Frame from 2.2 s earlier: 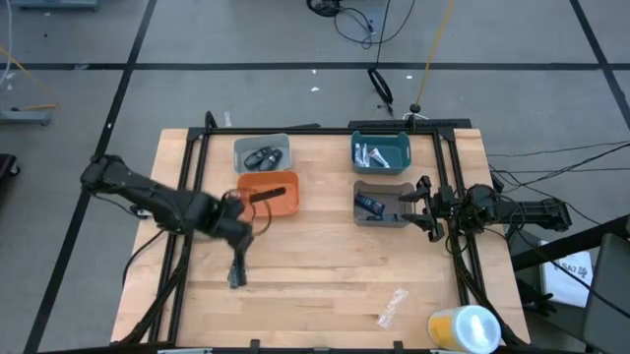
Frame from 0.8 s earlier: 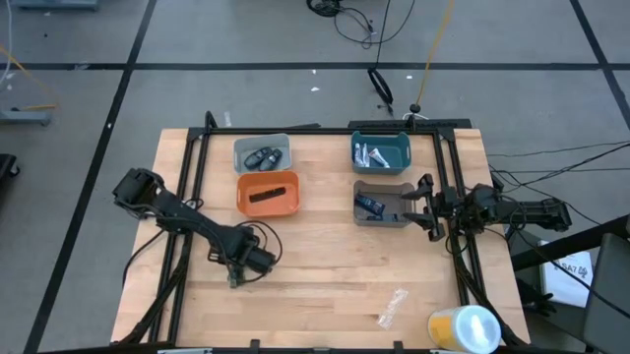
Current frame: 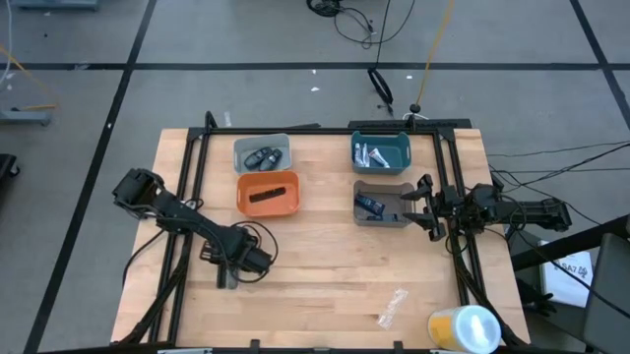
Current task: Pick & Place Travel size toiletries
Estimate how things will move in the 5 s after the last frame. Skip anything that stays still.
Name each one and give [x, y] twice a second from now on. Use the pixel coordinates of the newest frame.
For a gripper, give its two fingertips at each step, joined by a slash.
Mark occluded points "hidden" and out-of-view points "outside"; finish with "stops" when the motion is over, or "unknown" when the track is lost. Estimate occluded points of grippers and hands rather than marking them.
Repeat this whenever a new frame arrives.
grey toiletry packet: [232, 269] [231, 270] [231, 269] [230, 268] [237, 262] [244, 257] [249, 252] [257, 231] [264, 207] stops
robot's left gripper: [219, 260]/[237, 265] [223, 267]/[240, 270] [230, 266]/[242, 268] [234, 263]/[240, 264] [240, 257]/[244, 258] [247, 253]/[247, 253] [258, 250]/[258, 250] [261, 219]/[261, 219] [263, 191]/[263, 191] [270, 190]/[270, 190] [267, 197]/[267, 197]

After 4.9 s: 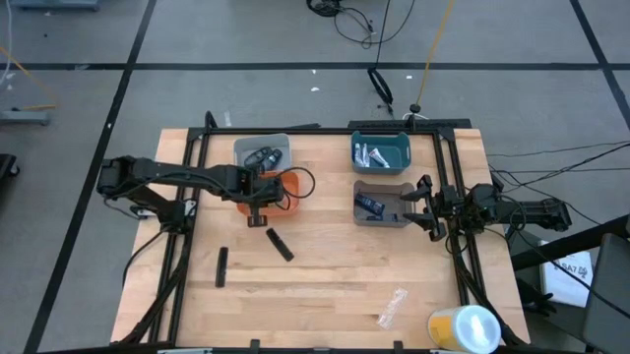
black folding comb: [222, 267] [222, 267] [222, 267] [222, 267] [222, 267] [222, 267] [222, 267] [222, 267] [222, 267] [229, 269] [241, 273]
black folding comb: [280, 245] [280, 245] [280, 245] [280, 245] hidden hidden hidden hidden [282, 274] stops
robot's left gripper: [266, 197]/[266, 197] [269, 196]/[269, 196] [267, 186]/[268, 193] [289, 215]/[290, 227] [291, 239]/[293, 251] [283, 238]/[287, 249] [284, 258]/[286, 269] [287, 263]/[288, 276] [219, 252]/[230, 259] [205, 266]/[216, 271] [216, 254]/[226, 259]

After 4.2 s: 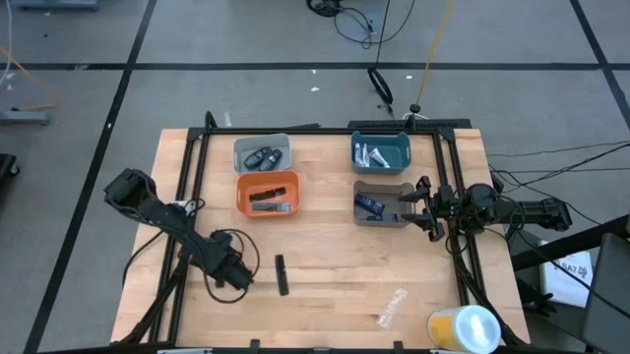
black folding comb: [222, 267] [234, 271] [246, 274] [258, 277] stops
robot's left gripper: [200, 259]/[211, 264] [210, 261]/[220, 267] [221, 252]/[231, 257] [267, 248]/[275, 256] [313, 241]/[314, 254] [322, 229]/[322, 243] [311, 217]/[312, 231] [285, 234]/[285, 247] [259, 226]/[260, 238] [250, 222]/[251, 233] [240, 207]/[243, 218]

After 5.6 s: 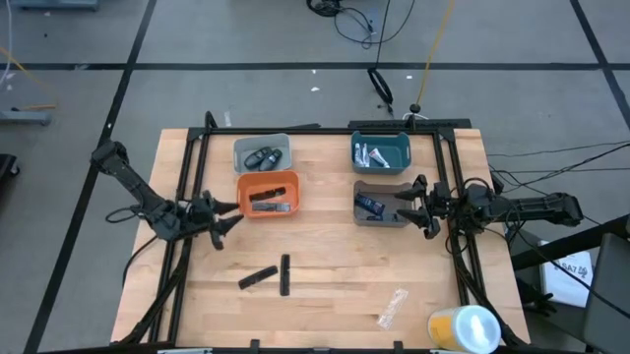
robot's left gripper: [241, 205]/[244, 215] [246, 237]/[241, 250] [242, 229]/[238, 242] [242, 227]/[238, 240] [242, 227]/[238, 240] [242, 227]/[238, 240] [237, 221]/[231, 233] [241, 225]/[235, 234] [266, 270]/[264, 282] [255, 278]/[257, 290] [252, 269]/[254, 281]
robot's right gripper: [397, 212]/[394, 198] [397, 212]/[394, 198] [400, 223]/[395, 209] stops

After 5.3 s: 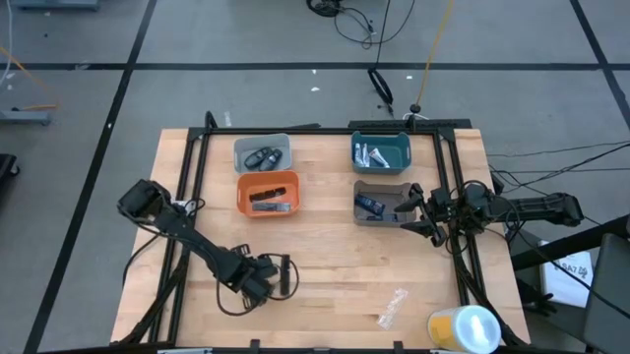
black folding comb: [258, 277] hidden [268, 276] [281, 268] [295, 259] [297, 257] [300, 258] [306, 261] stops
black folding comb: [285, 274] [285, 274] [292, 275] [296, 278] [300, 280] stops
robot's left gripper: [252, 273]/[255, 285] [263, 269]/[267, 280] [266, 268]/[267, 270] [286, 260]/[286, 261] [313, 245]/[313, 245] [286, 250]/[286, 250] [287, 254]/[287, 255] [303, 256]/[303, 256] [312, 251]/[312, 252] stops
robot's right gripper: [400, 226]/[394, 212] [401, 226]/[394, 212] [401, 226]/[394, 212] [400, 223]/[394, 209] [396, 223]/[390, 210] [390, 233]/[384, 217] [343, 258]/[340, 241] [324, 262]/[323, 246] [322, 266]/[320, 251] stops

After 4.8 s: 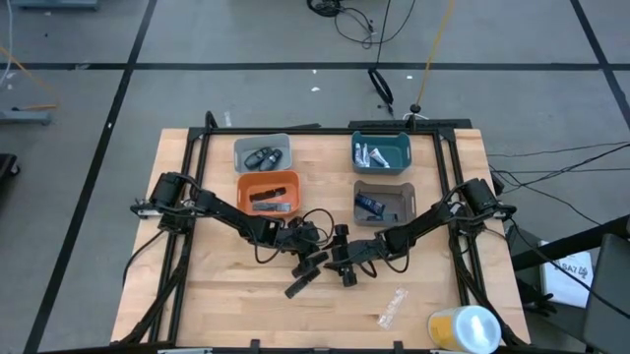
robot's left gripper: [314, 251]/[314, 251] [314, 251]/[314, 251] [314, 251]/[314, 251] [314, 252]/[314, 252] [314, 252]/[314, 252] [314, 252]/[314, 252] [314, 252]/[314, 252] [314, 251]/[314, 252] [314, 251]/[314, 252] [302, 251]/[302, 251] [286, 255]/[288, 259]

